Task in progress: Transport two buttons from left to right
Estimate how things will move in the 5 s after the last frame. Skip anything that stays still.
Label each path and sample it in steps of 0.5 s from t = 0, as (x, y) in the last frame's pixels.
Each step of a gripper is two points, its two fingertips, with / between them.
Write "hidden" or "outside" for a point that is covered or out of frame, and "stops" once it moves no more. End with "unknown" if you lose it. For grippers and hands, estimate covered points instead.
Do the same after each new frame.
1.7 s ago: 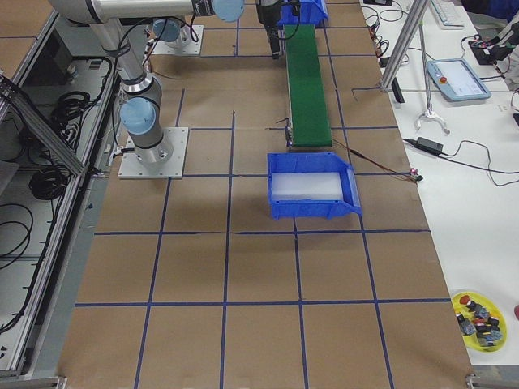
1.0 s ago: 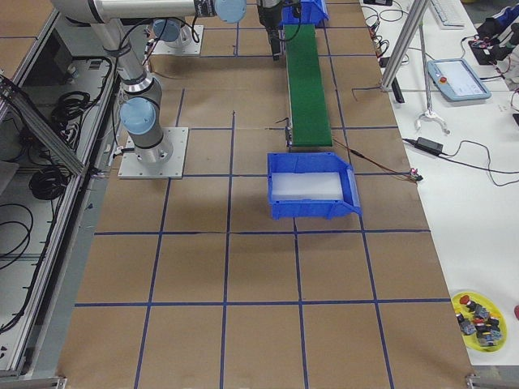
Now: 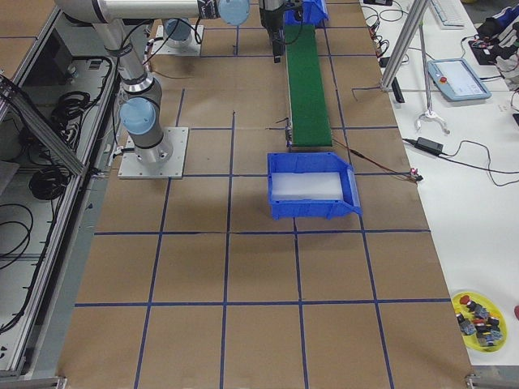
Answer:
robot's left gripper: outside outside outside outside/(289, 0) (284, 4)/(285, 12) (283, 8)/(284, 15) (283, 8)/(284, 11) outside outside outside (299, 12)/(301, 16)

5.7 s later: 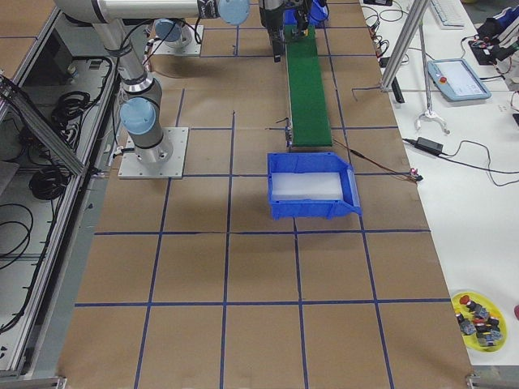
yellow-capped push button: (299, 33) (299, 37) (300, 40) (300, 43) (300, 46) (301, 49) (301, 52) (302, 54) (302, 57) (302, 61) (302, 64)
robot's left gripper: (299, 32)/(301, 37) (302, 23)/(306, 31) (304, 1)/(310, 10) outside outside outside outside/(301, 3) (301, 3)/(302, 11) (301, 7)/(302, 13) (303, 6)/(303, 10) outside

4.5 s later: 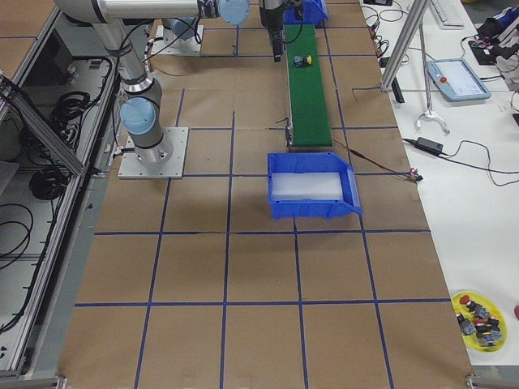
yellow-capped push button: (302, 61) (302, 64) (303, 67) (303, 71) (304, 74) (304, 77) (304, 81) (305, 84) (305, 87) (306, 91) (307, 94)
robot's left gripper: (303, 6)/(303, 9) outside outside outside/(303, 3) (302, 20)/(302, 24) (301, 28)/(301, 32) (301, 30)/(301, 34) (305, 20)/(305, 29) (303, 1)/(303, 10) outside outside
robot's right gripper: (275, 46)/(278, 62) (275, 46)/(278, 62) (275, 46)/(278, 61) (276, 46)/(279, 61) (276, 46)/(279, 61) (276, 47)/(279, 62) (277, 53)/(281, 68) (278, 54)/(281, 69) (281, 55)/(285, 70) (292, 58)/(296, 73) (300, 64)/(303, 79)

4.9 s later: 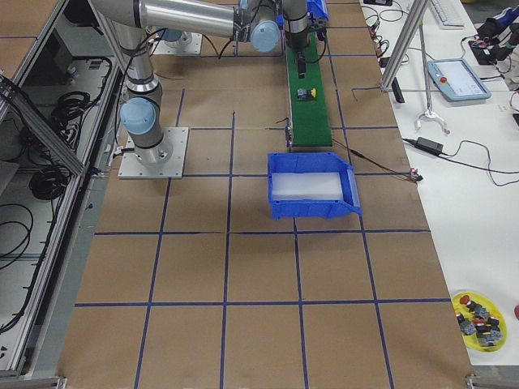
yellow-capped push button: (307, 94) (307, 98) (307, 101) (307, 105) (308, 108) (313, 104) (310, 128) (308, 151) (305, 173) (297, 185) (292, 187)
robot's right gripper: (299, 63)/(302, 78) (315, 72)/(319, 87) (316, 86)/(319, 101) (312, 96)/(315, 111) (305, 103)/(307, 115) (310, 104)/(312, 111) (321, 115)/(323, 123) (313, 152)/(317, 161) (301, 172)/(304, 181) (293, 184)/(296, 192) (286, 188)/(289, 197)

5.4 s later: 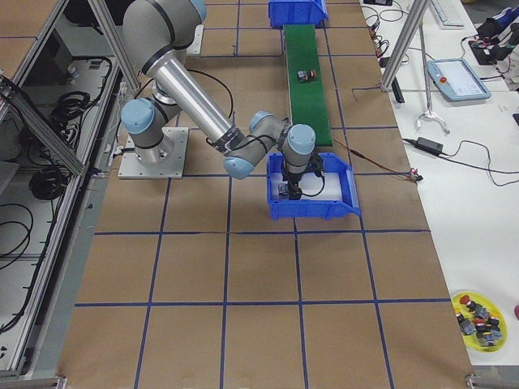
red-capped push button: (307, 75) (307, 79) (307, 83) (308, 86) (308, 90) (308, 94) (309, 98) (310, 101) (310, 103) (315, 105) (324, 119)
robot's right gripper: (286, 183)/(291, 198) (295, 159)/(302, 181) (319, 111)/(324, 131) (318, 68)/(320, 84) (314, 65)/(315, 80) (312, 69)/(312, 85) (314, 80)/(315, 95) (312, 95)/(313, 110) (308, 101)/(308, 113) (311, 102)/(311, 109) (325, 123)/(325, 132)

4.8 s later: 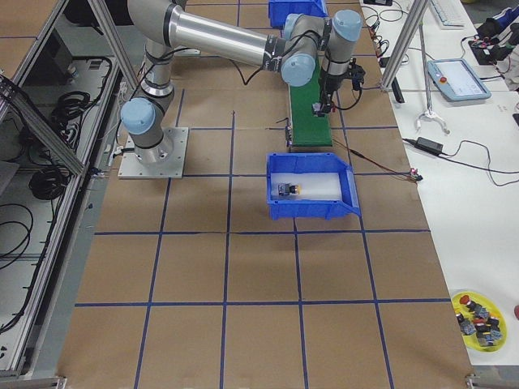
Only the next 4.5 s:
red-capped push button: (324, 109) (324, 134) (324, 160) (324, 183) (323, 187) stops
robot's right gripper: (321, 108)/(321, 116) (328, 146)/(329, 156) (325, 169)/(326, 178) (320, 180)/(322, 190) (317, 185)/(319, 195) (324, 182)/(326, 198) (335, 155)/(338, 176) (329, 91)/(329, 111) (306, 38)/(309, 54) (294, 30)/(296, 45)

